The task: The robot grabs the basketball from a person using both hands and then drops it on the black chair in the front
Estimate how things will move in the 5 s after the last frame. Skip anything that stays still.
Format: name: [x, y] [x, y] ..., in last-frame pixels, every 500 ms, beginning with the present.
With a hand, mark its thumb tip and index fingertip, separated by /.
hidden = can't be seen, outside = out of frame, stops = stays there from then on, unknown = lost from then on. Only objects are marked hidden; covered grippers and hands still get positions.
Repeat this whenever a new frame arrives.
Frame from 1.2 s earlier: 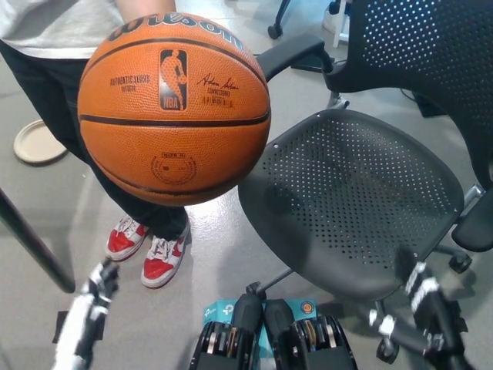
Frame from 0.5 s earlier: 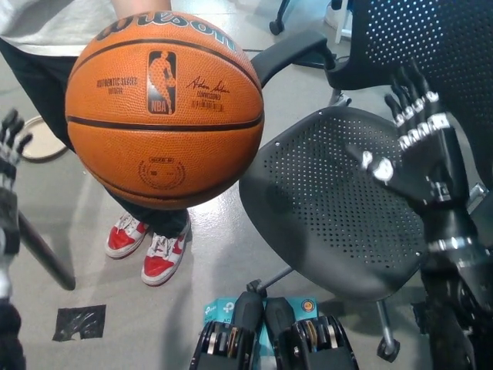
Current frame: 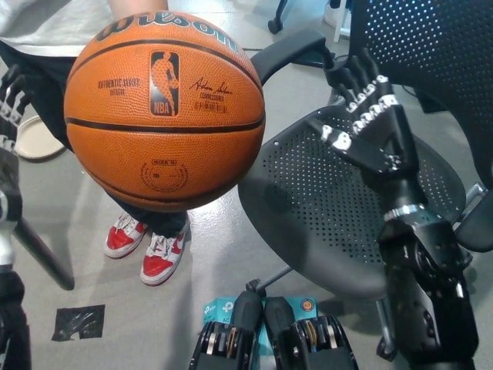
orange basketball: [164, 112] [163, 110] [163, 109] [166, 112] [168, 112] [170, 110] [171, 110] [183, 99] [227, 59] [309, 22] [368, 45]
left robot hand: [0, 137]/[15, 66] [6, 124]/[20, 49] [13, 118]/[32, 49] [17, 121]/[36, 53] [20, 122]/[41, 55] [44, 116]/[55, 57] [90, 97]/[81, 60] [107, 73]/[94, 51] [143, 31]/[129, 17] [225, 0]/[208, 0] [303, 7]/[287, 11]
right robot hand: [309, 121]/[364, 49] [282, 100]/[336, 24] [277, 89]/[329, 4] [271, 94]/[316, 13] [265, 100]/[291, 36] [260, 94]/[270, 49] [241, 96]/[259, 51] [245, 85]/[272, 39] [294, 43]/[322, 13] [378, 0]/[406, 0] [430, 13]/[460, 9]
human hand: outside outside outside outside outside outside outside outside outside [71, 108]/[71, 128] [47, 77]/[61, 102]

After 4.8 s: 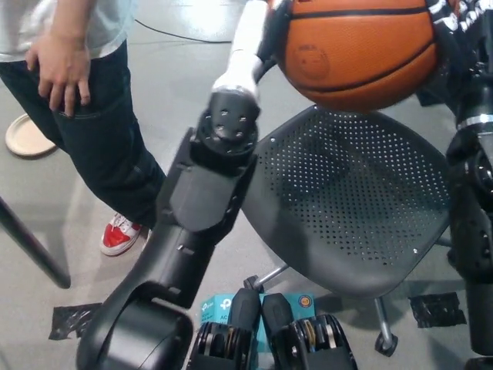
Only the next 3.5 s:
orange basketball: [362, 29] [381, 77] [391, 98] [398, 132] [381, 137] [383, 137] [397, 144] [391, 147]
left robot hand: [290, 0]/[273, 0] [329, 22]/[314, 32] [342, 13]/[325, 27] [330, 2]/[313, 9] [276, 16]/[284, 5] [162, 103]/[184, 56] [80, 139]/[106, 108] [53, 168]/[80, 146]
right robot hand: [426, 0]/[454, 0] [437, 39]/[471, 28] [448, 42]/[487, 24] outside outside outside outside outside
human hand: [30, 69]/[42, 97] [82, 91]/[99, 113] [78, 92]/[95, 114] [75, 92]/[92, 115] [75, 92]/[91, 116] [80, 88]/[96, 111] [81, 88]/[98, 111] [70, 89]/[87, 117]

